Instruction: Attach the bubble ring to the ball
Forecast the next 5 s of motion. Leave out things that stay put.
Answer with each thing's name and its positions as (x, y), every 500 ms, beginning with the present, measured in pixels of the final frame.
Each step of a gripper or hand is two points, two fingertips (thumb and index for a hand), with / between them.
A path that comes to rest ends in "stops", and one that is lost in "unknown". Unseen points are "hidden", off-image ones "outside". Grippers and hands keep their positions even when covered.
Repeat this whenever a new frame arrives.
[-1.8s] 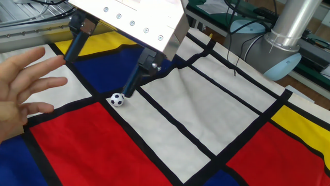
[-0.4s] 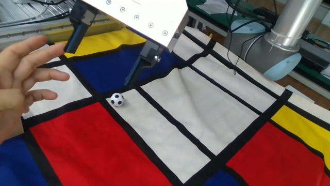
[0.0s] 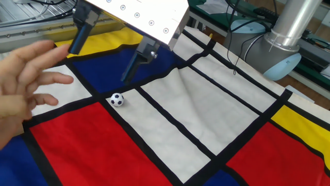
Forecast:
robot gripper: (73, 53)/(125, 83) (87, 62)/(118, 80) (90, 62)/(113, 76) (94, 62)/(109, 71) (104, 67)/(116, 74) (118, 78)/(133, 86) (121, 79)/(141, 92) (128, 77)/(144, 88) (133, 73)/(144, 80) (134, 72)/(146, 79) (138, 67)/(150, 73)
human hand: (28, 106)/(53, 44) (9, 148)/(28, 101) outside outside outside outside outside outside outside outside outside

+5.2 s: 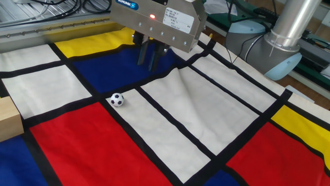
robot gripper: (140, 64)/(152, 71) (135, 67)/(147, 74) (131, 68)/(143, 75) (134, 71)/(146, 77) (128, 94)/(141, 98) (117, 130)/(132, 132) (106, 166)/(122, 165) (89, 182)/(114, 176) (83, 185)/(109, 181) outside outside

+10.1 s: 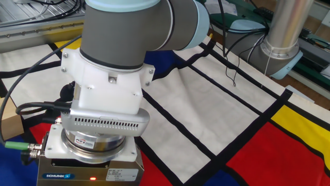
robot gripper: outside outside outside (90, 185)/(99, 185) (98, 185)/(106, 185) (101, 185)/(110, 185) (104, 181)/(125, 181) (106, 183)/(128, 183) (108, 184)/(127, 185) (109, 185)/(124, 185) (108, 185)/(123, 185)

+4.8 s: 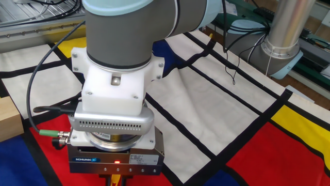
yellow bubble ring: (114, 185) (114, 185) (114, 185) (114, 185) (111, 173) (106, 153) (103, 131) (106, 122) (107, 121) (109, 109) (113, 92)
robot gripper: (108, 185)/(123, 185) (108, 185)/(123, 185) (108, 185)/(123, 185) (109, 185)/(121, 185) (109, 170)/(118, 170) (106, 144)/(116, 145) (104, 119)/(114, 120) (109, 111)/(118, 113) (111, 111)/(120, 114) (114, 100)/(122, 102) (119, 84)/(126, 86)

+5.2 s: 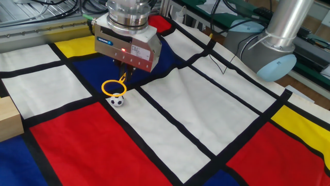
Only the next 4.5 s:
yellow bubble ring: (114, 86) (116, 88) (117, 94) (117, 94) (117, 96) (118, 97) (117, 99) stops
robot gripper: (121, 79)/(128, 81) (121, 82)/(128, 84) (122, 86)/(129, 88) (123, 87)/(130, 89) stops

